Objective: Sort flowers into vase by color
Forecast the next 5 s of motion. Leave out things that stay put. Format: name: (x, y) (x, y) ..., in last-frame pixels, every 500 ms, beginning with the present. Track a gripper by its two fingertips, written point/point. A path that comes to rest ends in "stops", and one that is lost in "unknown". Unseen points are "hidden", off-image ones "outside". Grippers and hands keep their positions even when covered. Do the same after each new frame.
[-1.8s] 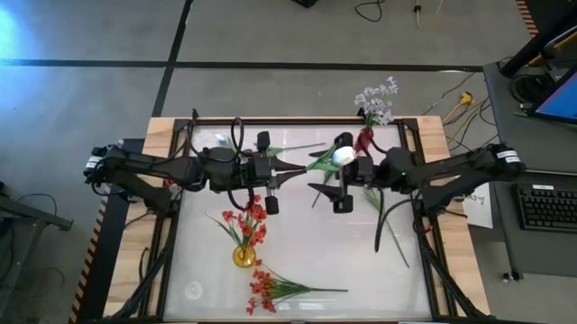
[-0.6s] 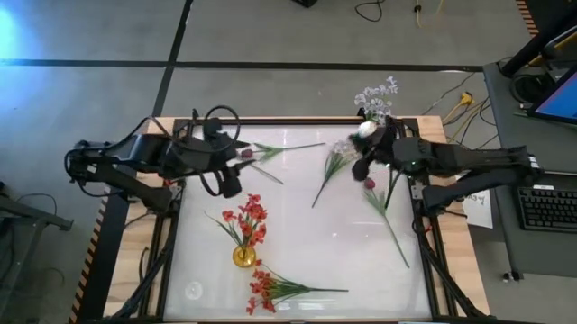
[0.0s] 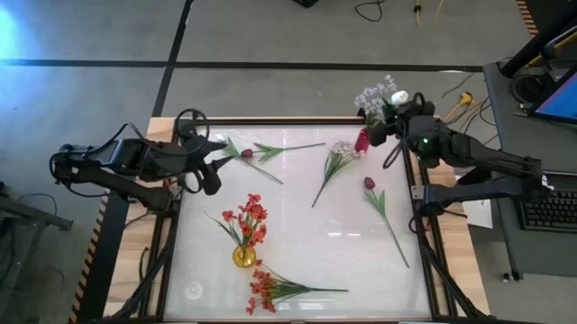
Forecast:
white tulip: (390, 111) (385, 106) (381, 103) (381, 103) (381, 103) (381, 105) (381, 106) (382, 106) (387, 105) (392, 103) (392, 106)
robot's left gripper: (227, 146)/(232, 156) (226, 147)/(231, 156) (226, 147)/(231, 156) (226, 147)/(231, 156) (226, 147)/(231, 156) (225, 147)/(230, 157) (225, 147)/(230, 157) (225, 147)/(230, 157) (225, 147)/(230, 157) (225, 147)/(230, 157) (250, 159)/(253, 170)

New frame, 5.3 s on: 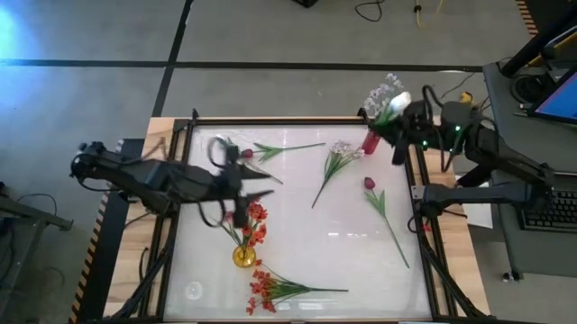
white tulip: (389, 114) (371, 156) (367, 169) (363, 183) (363, 184) (363, 181) (363, 179) (377, 152) (388, 129) (396, 110) (392, 111)
robot's left gripper: (273, 178)/(275, 191) (308, 193)/(310, 208) (322, 192)/(325, 210) (322, 199)/(322, 206) (323, 204)/(323, 204) (323, 199)/(323, 199) (321, 196)/(322, 200) (290, 177)/(291, 190) (259, 151)/(261, 160) stops
robot's right gripper: (370, 127)/(370, 127) (356, 161)/(356, 161) (343, 188)/(343, 187) (343, 188)/(343, 188) (340, 187)/(339, 182) (336, 194)/(336, 181) (336, 186)/(336, 186) (368, 152)/(368, 152) (386, 121)/(386, 121) (387, 112)/(387, 112) (386, 114)/(386, 114)

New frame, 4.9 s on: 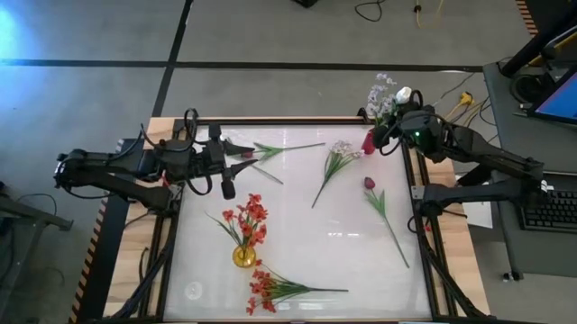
white tulip: (392, 111) (390, 112) (389, 113) (386, 110) (383, 110) (380, 111) (381, 112) (383, 113) (382, 114) (380, 115) (377, 116)
robot's left gripper: (255, 150)/(257, 159) (255, 152)/(257, 160) (248, 139)/(251, 147) (247, 138)/(251, 146) stops
robot's right gripper: (386, 114)/(386, 114) (385, 115)/(385, 115) (384, 117)/(385, 117) (385, 114)/(385, 114) (379, 117)/(379, 117) (382, 114)/(382, 114) (379, 116)/(386, 113) (383, 117)/(390, 114) (384, 117)/(384, 117) (379, 120)/(379, 119) (378, 123)/(388, 119)

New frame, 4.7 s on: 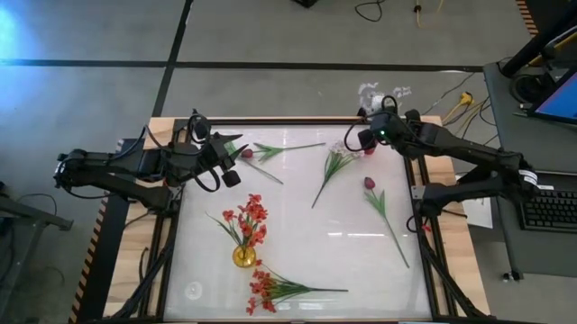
robot's right gripper: (377, 121)/(381, 119) (378, 129)/(391, 124) (377, 147)/(389, 142) (379, 163)/(390, 158) (378, 163)/(389, 157) (377, 162)/(389, 157) (376, 160)/(388, 155) (375, 162)/(386, 157) stops

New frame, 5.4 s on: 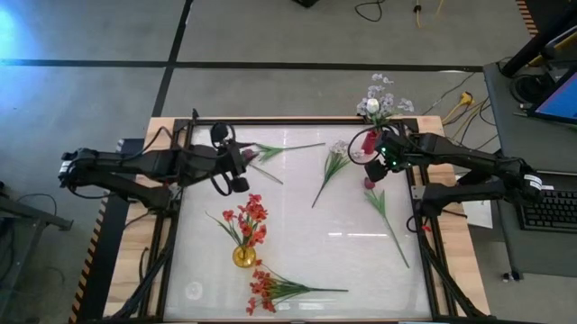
robot's left gripper: (256, 146)/(259, 153) (274, 150)/(276, 158) (303, 150)/(304, 158) (296, 152)/(296, 160) (290, 155)/(291, 162) (286, 156)/(287, 163) (279, 155)/(280, 163) (269, 156)/(270, 164) (254, 154)/(255, 162) (244, 151)/(246, 158) (243, 147)/(245, 154)
robot's right gripper: (375, 168)/(386, 162) (371, 171)/(382, 166) (370, 177)/(380, 171) (368, 176)/(378, 169) (367, 175)/(376, 168) (366, 174)/(375, 168) (365, 174)/(375, 167) (365, 172)/(375, 166) (359, 169)/(369, 163) (343, 173)/(351, 166) (326, 179)/(334, 172)

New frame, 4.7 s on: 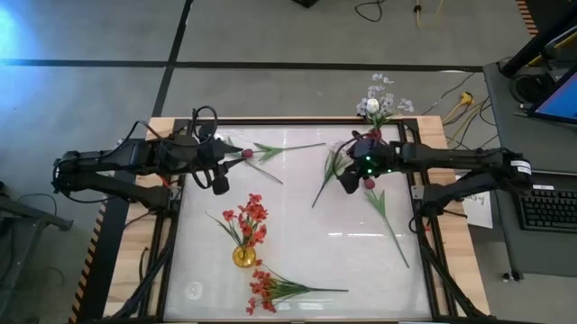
red tulip: (382, 212) (382, 212) (382, 212) (382, 212) (382, 212) (381, 212) (347, 198) (313, 184) (290, 184) (288, 183) (288, 180)
robot's left gripper: (243, 150)/(245, 158) (239, 138)/(242, 145) (240, 144)/(242, 151) (238, 146)/(240, 153) (236, 144)/(239, 151) (236, 136)/(239, 143) (246, 162)/(246, 170) (282, 173)/(281, 187) (295, 182)/(293, 200) (297, 181)/(295, 193) (297, 182)/(296, 183)
robot's right gripper: (337, 177)/(344, 169) (323, 181)/(331, 174) (334, 186)/(344, 178) (372, 210)/(383, 202) (376, 214)/(386, 206) (375, 208)/(376, 208) (351, 203)/(351, 203) (311, 190)/(311, 189) (291, 184)/(292, 183) (290, 180)/(290, 180) (290, 183)/(291, 176)

